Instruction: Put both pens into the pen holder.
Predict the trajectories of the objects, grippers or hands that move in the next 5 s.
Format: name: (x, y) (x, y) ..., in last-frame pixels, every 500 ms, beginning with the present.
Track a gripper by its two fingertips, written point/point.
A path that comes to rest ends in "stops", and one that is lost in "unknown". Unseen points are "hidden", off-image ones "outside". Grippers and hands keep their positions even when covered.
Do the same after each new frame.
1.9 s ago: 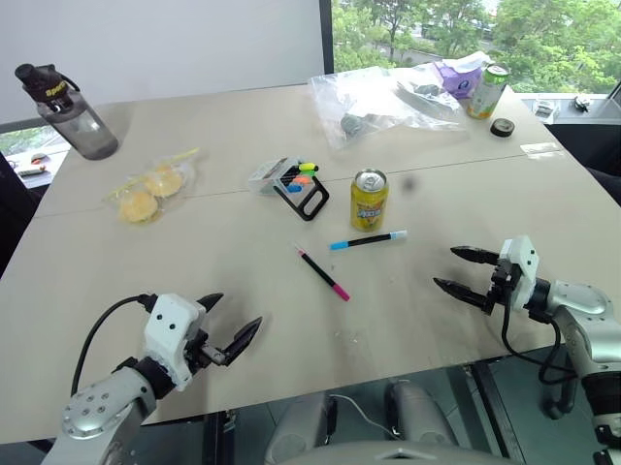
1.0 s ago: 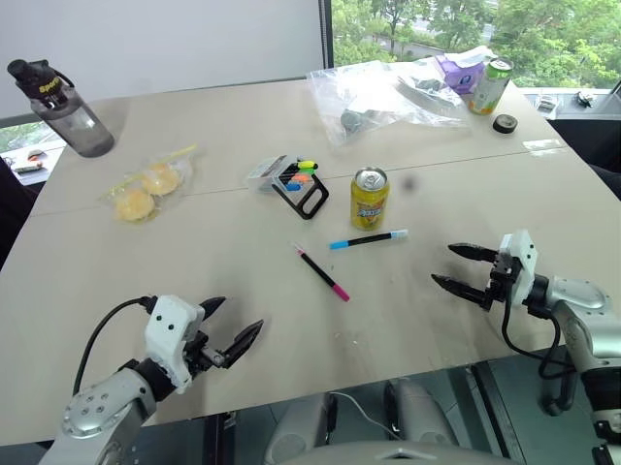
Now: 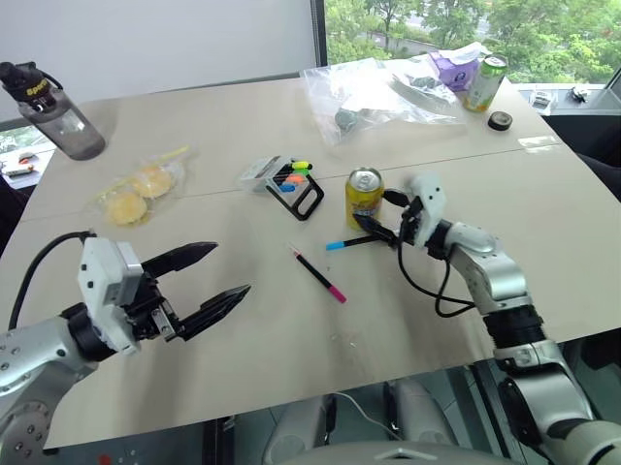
yellow soda can: (364, 200) (359, 197) (401, 187) (516, 166) (521, 170) (519, 170) (533, 172) (537, 174) stops
black pen with pink ends: (318, 274) (315, 275) (315, 275) (308, 276) (308, 273) (305, 273) (313, 271) (316, 270) stops
left gripper: (217, 244)/(250, 286) (222, 240)/(255, 282) (231, 229)/(263, 273) (248, 219)/(278, 263) (252, 218)/(280, 263) (252, 222)/(279, 266) (241, 254)/(266, 295) (236, 270)/(261, 313) (232, 272)/(256, 316) (293, 251)/(302, 295) (370, 224)/(361, 268)
right gripper: (378, 192)/(352, 214) (364, 181)/(334, 199) (407, 173)/(378, 183) (531, 148)/(501, 152) (537, 148)/(509, 148) (550, 93)/(505, 104) (454, 182)/(429, 211) (400, 209)/(387, 243) (392, 232)/(388, 244) (395, 239)/(392, 246) (398, 239)/(396, 248)

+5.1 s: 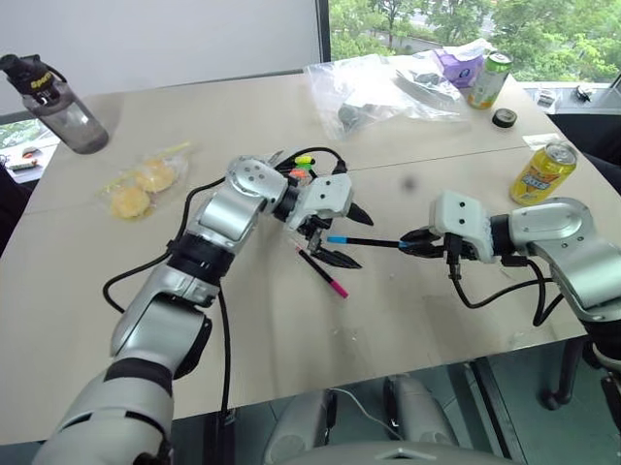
black pen with blue ends: (373, 243) (375, 242) (379, 235) (375, 225) (370, 215) (354, 205) (359, 171) (332, 153) (322, 156) (317, 162) (318, 170)
left gripper: (374, 225)/(362, 267) (382, 231)/(376, 242) (376, 231)/(374, 234) (372, 230)/(374, 237) (379, 221)/(378, 227) (371, 212)/(370, 217) (377, 159)/(378, 166) (344, 137)/(348, 146) (335, 140)/(339, 149) (329, 148)/(333, 156) (314, 132)/(336, 168)
right gripper: (400, 239)/(398, 248) (401, 238)/(399, 247) (403, 232)/(401, 241) (397, 223)/(395, 231) (389, 216)/(387, 224) (426, 197)/(413, 216) (462, 197)/(446, 214) (464, 202)/(451, 222) (462, 201)/(448, 220) (466, 197)/(452, 216) (469, 196)/(454, 214)

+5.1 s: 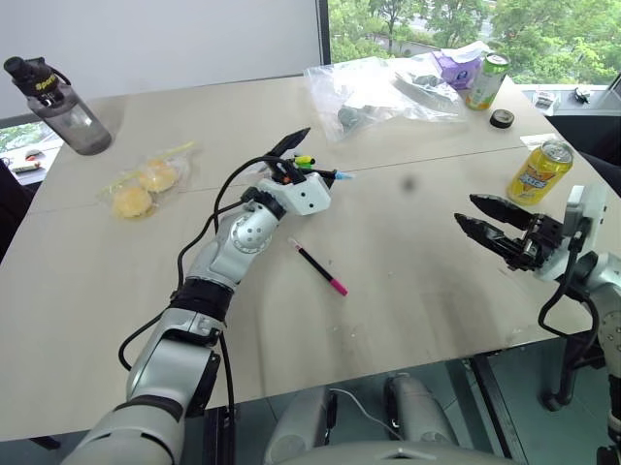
black pen with blue ends: (318, 172) (285, 170) (278, 171) stops
left gripper: (310, 128)/(337, 171) (291, 121)/(324, 155) (302, 122)/(338, 160) (323, 193)/(356, 228) (308, 260)/(332, 298) (266, 270)/(291, 310) (195, 281)/(223, 327) (201, 281)/(229, 327) (203, 275)/(230, 319) (191, 273)/(219, 316) (195, 268)/(223, 311)
right gripper: (470, 196)/(454, 214) (471, 197)/(455, 215) (471, 197)/(455, 215) (450, 219)/(437, 239) (419, 243)/(409, 264) (363, 257)/(354, 281) (313, 255)/(306, 278) (335, 263)/(329, 275) (339, 268)/(332, 279) (316, 265)/(301, 294) (319, 274)/(317, 280)

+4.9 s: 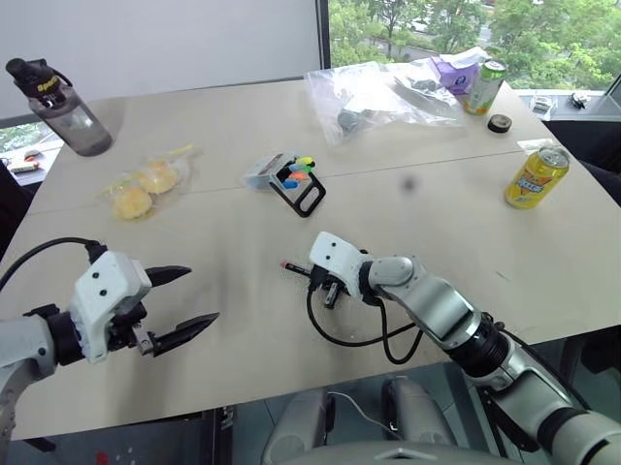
black pen with pink ends: (312, 275) (341, 272) (309, 237) (317, 221) (324, 207) (336, 188) (331, 165) (313, 169) (300, 177) (290, 178) (284, 178)
left gripper: (191, 269)/(219, 313) (210, 263)/(239, 302) (311, 205)/(338, 213) (325, 200)/(330, 202) (333, 184)/(339, 188) (361, 175)/(366, 184) (351, 150)/(356, 160) (336, 157)/(342, 165) (321, 157)/(334, 177) (307, 165)/(333, 206) (302, 217)/(335, 257)
right gripper: (313, 274)/(310, 280) (343, 271)/(341, 278) (317, 241)/(314, 249) (335, 231)/(330, 241) (384, 226)/(370, 242) (466, 221)/(453, 239) (476, 217)/(464, 236) (478, 213)/(465, 233) (479, 212)/(465, 232) (470, 217)/(457, 237) (450, 227)/(438, 248)

